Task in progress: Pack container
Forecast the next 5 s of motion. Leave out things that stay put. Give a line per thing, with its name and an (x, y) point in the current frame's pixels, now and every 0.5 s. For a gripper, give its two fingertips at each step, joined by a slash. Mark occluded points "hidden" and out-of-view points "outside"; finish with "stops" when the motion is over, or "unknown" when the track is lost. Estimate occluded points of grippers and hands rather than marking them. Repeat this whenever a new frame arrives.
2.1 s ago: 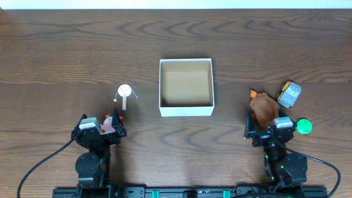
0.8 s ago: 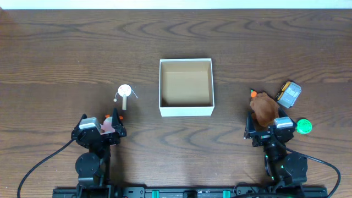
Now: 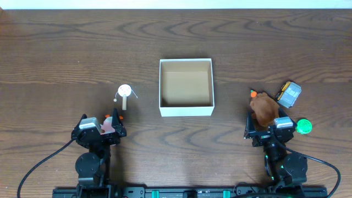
yellow and grey toy truck: (289, 94) (289, 94) (289, 94) (289, 94) (289, 94) (289, 94) (289, 95) (289, 95) (287, 94) (256, 76) (214, 69)
robot's left gripper: (87, 115)/(114, 109) (87, 115)/(114, 109) (89, 116)/(114, 109) (80, 108)/(107, 97) (80, 102)/(110, 91) (82, 103)/(111, 92) (82, 100)/(111, 89) stops
robot's right gripper: (248, 112)/(277, 109) (248, 112)/(277, 109) (247, 113)/(274, 110) (255, 105)/(286, 105) (293, 76)/(322, 89) (286, 81)/(312, 93) (280, 88)/(302, 98) (286, 91)/(296, 96) (285, 90)/(296, 95) (267, 59)/(280, 60) (199, 67)/(211, 68)

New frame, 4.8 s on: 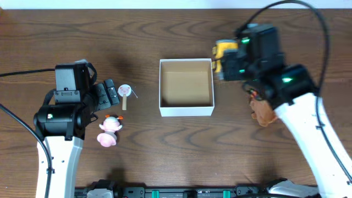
yellow and grey toy truck: (225, 59) (199, 84) (194, 90) (193, 88) (193, 87) (193, 87) (193, 87) (193, 87) (193, 87) (193, 87) hidden
brown plush animal: (266, 108) hidden (266, 108) (266, 108) (266, 108) (266, 108) (266, 108) (249, 98) (194, 65) (174, 75) (173, 82)
robot's right gripper: (219, 61)/(231, 61) (194, 78)/(205, 80) (188, 81)/(208, 83) (211, 61)/(235, 65) (273, 83)/(302, 96) (257, 106)/(284, 112) (267, 108)/(268, 108) (254, 90)/(255, 90) (191, 67)/(191, 66) (179, 74)/(180, 74) (175, 79)/(176, 80)

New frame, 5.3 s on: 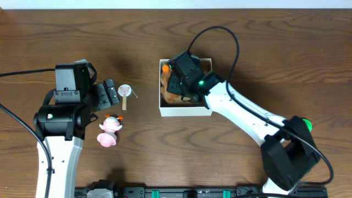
robot's right gripper: (175, 85)/(176, 85) (176, 88)/(186, 90) (170, 76)/(189, 78) (245, 59)/(273, 73) (304, 96)/(323, 119) (295, 116)/(311, 139) (296, 114)/(312, 136) (294, 115)/(310, 136) (295, 117)/(311, 139) (297, 122)/(308, 137) (298, 123)/(307, 134)

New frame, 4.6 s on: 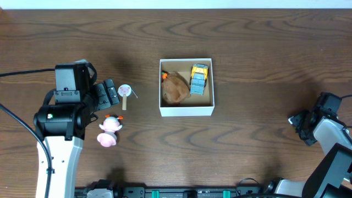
round green toy: hidden hidden hidden (215, 80) (205, 88) (203, 96) (201, 102) stops
robot's left gripper: (82, 100)/(111, 89) (82, 100)/(111, 89) (82, 100)/(111, 89) (82, 100)/(111, 89) (82, 100)/(111, 89) (82, 100)/(111, 89) (82, 108)/(112, 97) (90, 125)/(119, 116) (101, 147)/(125, 139) (107, 145)/(119, 141) (112, 144)/(115, 143)
robot's right gripper: (297, 122)/(308, 136) (298, 123)/(306, 134) (289, 120)/(298, 129) (227, 79)/(241, 77) (198, 98)/(209, 91) (192, 98)/(211, 86) (226, 72)/(254, 72) (249, 89)/(275, 96) stops

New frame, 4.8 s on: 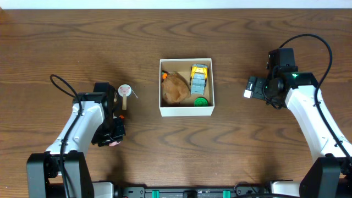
pink duck toy: (114, 130) (114, 130) (113, 130) (110, 130) (112, 130) (122, 123) (168, 92) (189, 86) (195, 94) (195, 98) (194, 99)
robot's left gripper: (109, 145)/(117, 142) (113, 143)/(114, 143) (107, 142)/(120, 137) (101, 140)/(126, 130) (108, 139)/(117, 135) (111, 127)/(111, 127) (153, 79)/(154, 79) (173, 87)/(174, 87) (176, 90)/(192, 95) (165, 85)/(189, 91) (110, 74)/(137, 67)

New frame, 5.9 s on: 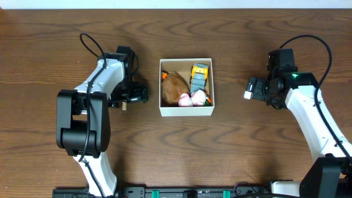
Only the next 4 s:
small rattle drum with wooden handle: (125, 95) (125, 95) (125, 95) (125, 95) (126, 93) (128, 90) (139, 81) (185, 54) (184, 61)
robot's left gripper: (119, 108)/(143, 102) (120, 106)/(144, 100) (121, 108)/(144, 102) (126, 104)/(138, 101) (125, 102)/(133, 100) (127, 102)/(131, 101) (136, 81)/(138, 80) (182, 61)/(184, 61) (177, 72)/(181, 73)

